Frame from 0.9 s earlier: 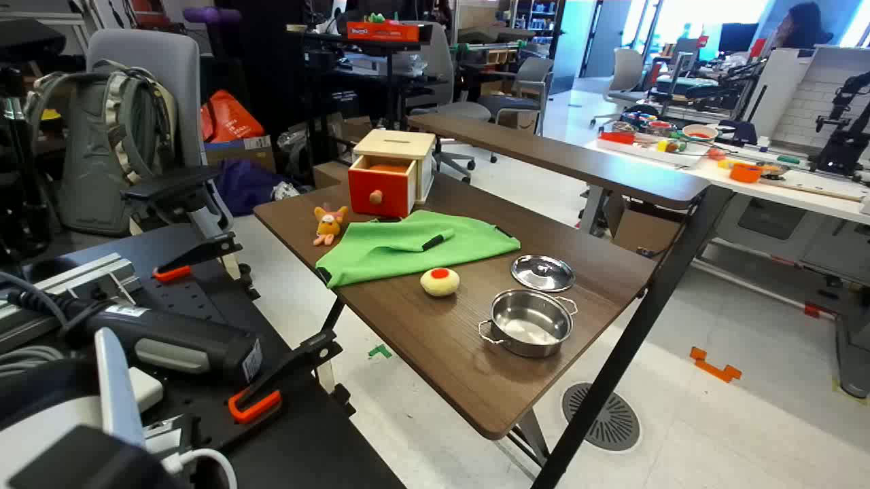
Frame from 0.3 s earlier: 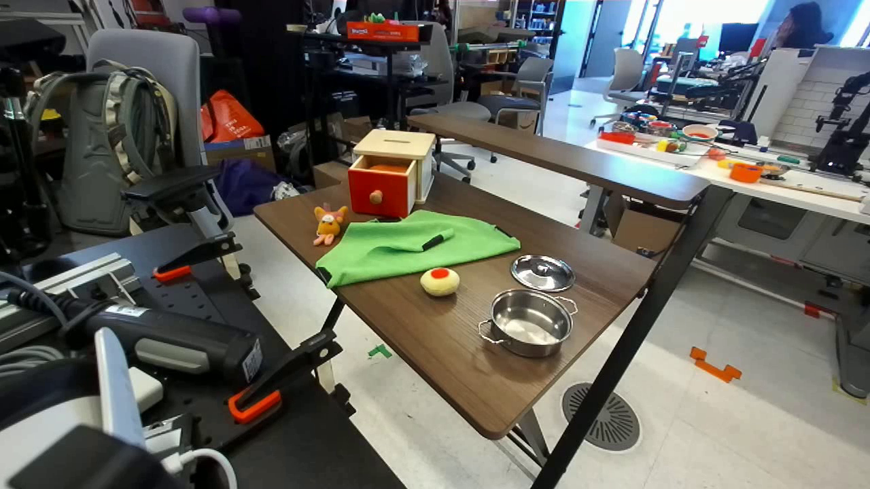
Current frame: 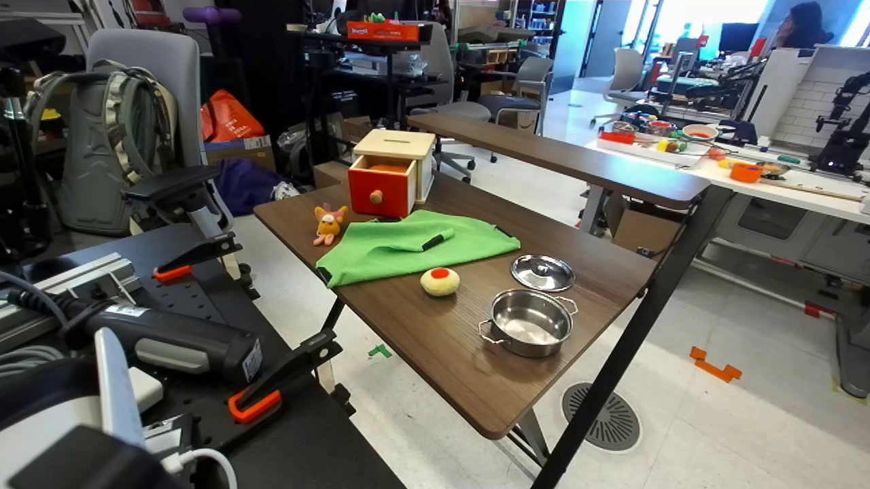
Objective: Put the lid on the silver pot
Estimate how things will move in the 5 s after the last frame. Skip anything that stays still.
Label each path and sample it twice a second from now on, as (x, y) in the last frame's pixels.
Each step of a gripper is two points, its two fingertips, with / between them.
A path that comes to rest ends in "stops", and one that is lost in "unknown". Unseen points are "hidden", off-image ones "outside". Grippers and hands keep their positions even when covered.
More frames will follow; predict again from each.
silver pot lid: (542, 273) (542, 273) (542, 273) (542, 273) (542, 273) (542, 273) (542, 273) (542, 272) (540, 269) (537, 261) (531, 248)
gripper: outside outside (433, 82)/(412, 54) (455, 120)/(438, 91) (495, 148)/(475, 117) (537, 225)/(516, 192) (548, 273)/(525, 238) (555, 276)/(533, 244) (545, 273)/(536, 260) (544, 264)/(539, 256) (544, 242)/(539, 234)

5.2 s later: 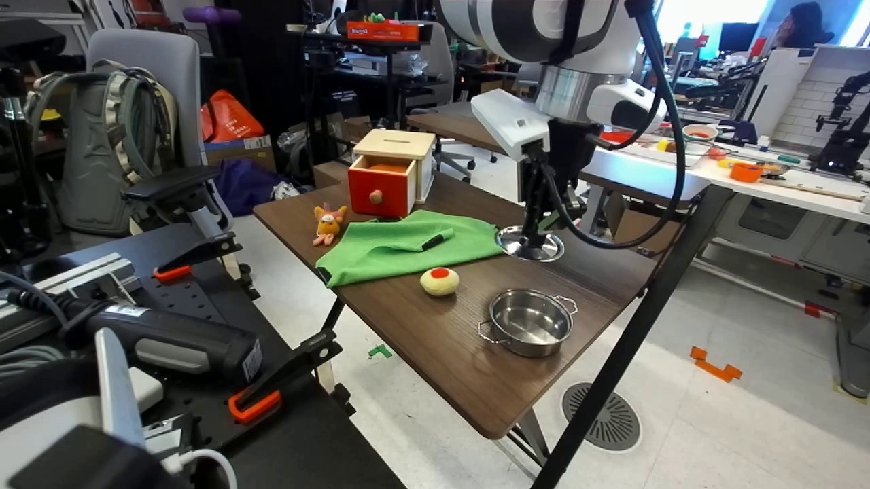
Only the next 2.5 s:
silver pot lid: (529, 243) (528, 281) (529, 298) (531, 306) (534, 313) (533, 314)
gripper: (536, 245)/(530, 238) (530, 285)/(524, 275) (534, 302)/(528, 292) (538, 307)/(533, 296) (542, 320)/(537, 309) (541, 315)/(535, 302)

